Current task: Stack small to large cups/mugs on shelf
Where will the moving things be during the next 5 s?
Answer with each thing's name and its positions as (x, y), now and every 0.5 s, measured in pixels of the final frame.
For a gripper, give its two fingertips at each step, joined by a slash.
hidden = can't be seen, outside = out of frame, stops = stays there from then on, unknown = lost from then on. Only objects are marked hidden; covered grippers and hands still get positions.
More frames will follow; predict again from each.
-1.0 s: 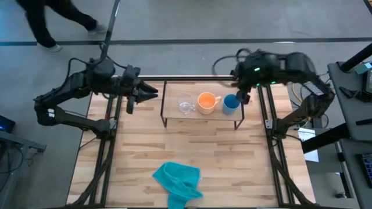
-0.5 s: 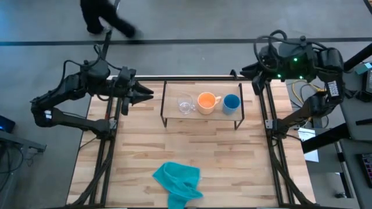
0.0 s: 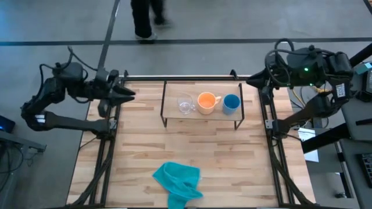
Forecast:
robot's left gripper: (138, 93)/(137, 97) (130, 101)/(129, 104) (122, 104)/(121, 107) (120, 107)/(118, 110) (118, 108)/(116, 111) (116, 107)/(115, 110) (119, 108)/(118, 111) (133, 112)/(131, 114) (137, 115)/(136, 118) (138, 119)/(136, 122) (139, 121)/(138, 124)
robot's right gripper: (245, 82)/(246, 79) (253, 91)/(254, 88) (250, 106)/(250, 104) (251, 117)/(250, 114) (269, 112)/(267, 109) (267, 115)/(265, 112) (261, 119)/(260, 117) (255, 123)/(254, 120) (254, 123)/(252, 120) (248, 126)/(247, 124) (242, 131)/(241, 128)

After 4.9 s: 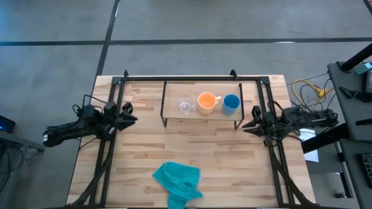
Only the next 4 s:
robot's left gripper: (139, 120)/(138, 123) (141, 126)/(139, 128) (141, 129)/(139, 132) stops
robot's right gripper: (243, 130)/(242, 127) (245, 140)/(243, 137) (243, 142)/(241, 139) stops

